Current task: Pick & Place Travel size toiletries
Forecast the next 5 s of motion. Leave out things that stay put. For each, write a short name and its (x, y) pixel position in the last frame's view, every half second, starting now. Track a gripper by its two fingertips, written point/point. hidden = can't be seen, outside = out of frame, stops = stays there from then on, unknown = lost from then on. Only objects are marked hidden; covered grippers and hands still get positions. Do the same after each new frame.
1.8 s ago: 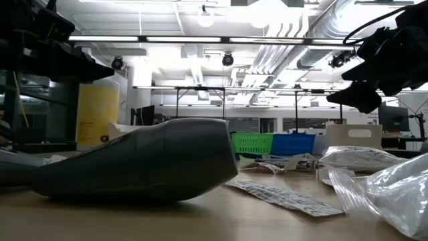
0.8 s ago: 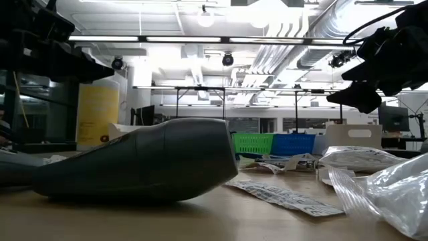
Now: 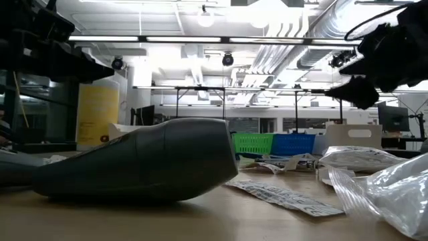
dark grey toiletry bottle: hidden hidden hidden hidden hidden hidden (421, 140) (397, 116) (370, 119) (343, 123) hidden
robot's right gripper: (338, 73)/(325, 94) (326, 53)/(324, 86) (320, 66)/(339, 92) (391, 74)/outside outside outside outside (376, 104)/(401, 102) (339, 98)/(353, 93) (335, 125)/(340, 118) (338, 135)/(333, 128)

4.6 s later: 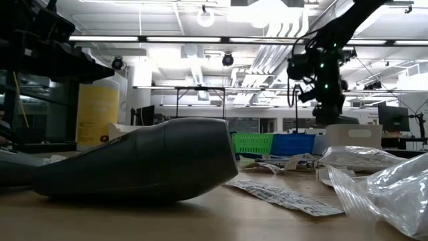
dark grey toiletry bottle: (13, 169) (13, 169) (13, 169) (13, 169) (13, 169) (13, 169) (13, 169) (13, 169) (13, 169) (8, 167) (3, 167)
robot's left gripper: (110, 79)/(99, 76) (110, 79)/(99, 76) (110, 79)/(99, 76) (110, 79)/(99, 76) (110, 79)/(99, 75) (111, 73)/(105, 58) (74, 94)/(75, 81) (19, 112)/(17, 99) outside outside outside
robot's right gripper: (335, 128)/(337, 121) (339, 136)/(333, 127) (340, 126)/(339, 113) (344, 95)/(356, 92) (356, 84)/(371, 90) (372, 84)/(383, 95) (389, 85)/(396, 99) (408, 78)/(406, 95) (425, 77)/(411, 93) outside/(422, 96) outside/(419, 95)

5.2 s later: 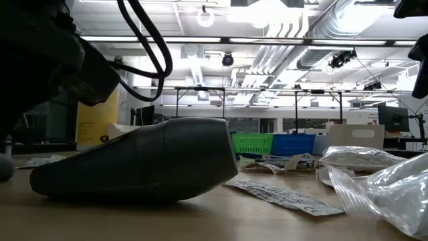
dark grey toiletry bottle: (1, 167) hidden (89, 114) (150, 90) (220, 62) (290, 33) (304, 36) (312, 47) (338, 91) (336, 127) hidden
robot's left gripper: outside outside (124, 120)/(129, 120) (283, 49)/(294, 43) (309, 17)/(315, 6) (310, 13)/(316, 3) (312, 8)/outside (273, 37)/(280, 30) (219, 69)/(224, 68) (185, 92)/(188, 90) (181, 75)/(183, 70)
robot's right gripper: outside/(417, 95) outside/(408, 92) (407, 70)/(388, 83) (361, 56)/(357, 65) (325, 53)/(331, 56) (289, 35)/(296, 43) (282, 37)/(286, 44) (293, 59)/(299, 63) (329, 102)/(336, 97) (346, 136)/(347, 126) (358, 126)/(353, 114)

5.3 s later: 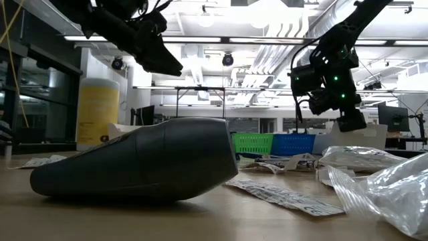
dark grey toiletry bottle: (142, 162) (142, 162) (142, 162) (142, 162) (142, 162) (142, 162) (148, 162) (155, 161) (183, 144) (226, 116) (268, 87)
robot's left gripper: (180, 75)/(181, 70) (174, 78)/(175, 73) (166, 76)/(159, 68) (151, 83)/(127, 73) (144, 102)/(90, 80) (168, 112)/(83, 96) (136, 178)/(15, 205) (138, 179)/(75, 200) (136, 180)/(97, 193) (222, 109)/(212, 116) (241, 98)/(240, 104)
robot's right gripper: (358, 126)/(354, 114) (350, 122)/(354, 112) (341, 88)/(346, 91) (360, 60)/(358, 72) outside/(420, 110) outside outside outside outside outside/(402, 93) (344, 77)/(326, 85)

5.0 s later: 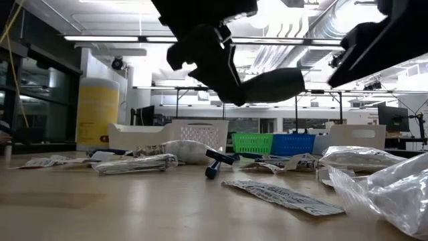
dark grey toiletry bottle: (268, 87) (267, 88) (269, 86) (270, 92) (281, 102) (307, 94) (338, 97) (351, 111) (359, 126) hidden hidden
robot's left gripper: (241, 98)/(240, 104) (238, 97)/(237, 104) (242, 93)/(242, 101) (240, 94)/(238, 104) (213, 88)/(211, 99) (186, 92)/(184, 102) (170, 94)/(171, 101) (157, 93)/(158, 100) (158, 94)/(159, 100) (158, 94)/(159, 99) (155, 96)/(157, 101)
robot's right gripper: (344, 77)/(326, 85) (288, 87)/(284, 82) (265, 92)/(264, 90) (265, 90)/(265, 91) (282, 107)/(285, 107) (299, 94)/(305, 94) (333, 99)/(345, 97) (356, 109)/(370, 103) (360, 126)/(378, 114) (351, 118)/(369, 110) (339, 91)/(355, 91)

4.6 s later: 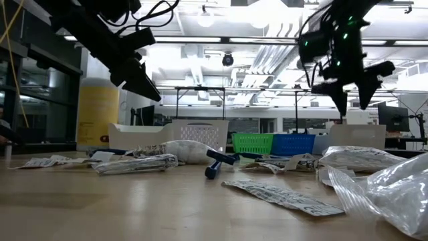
white plastic vanity pack: (362, 159) (362, 159) (362, 159) (362, 159) (358, 158) (353, 145) (310, 114) (271, 96) (255, 84) (240, 70) (237, 68)
robot's left gripper: (158, 94)/(159, 100) (156, 96)/(158, 101) (156, 96)/(158, 100) (154, 98)/(156, 103) (154, 98)/(156, 102) (158, 97)/(159, 100) (181, 74)/(182, 70) (212, 73)/(214, 63) (234, 82)/(241, 67) (237, 82)/(246, 66) (239, 79)/(239, 78)
robot's right gripper: (348, 114)/(366, 107) (340, 87)/(355, 89) (358, 104)/(359, 105) (373, 152)/(372, 146) (368, 150)/(368, 150) (360, 125)/(360, 125) (323, 97)/(323, 97) (287, 83)/(287, 83) (272, 75)/(272, 75) (256, 59)/(256, 59) (256, 59)/(256, 59)

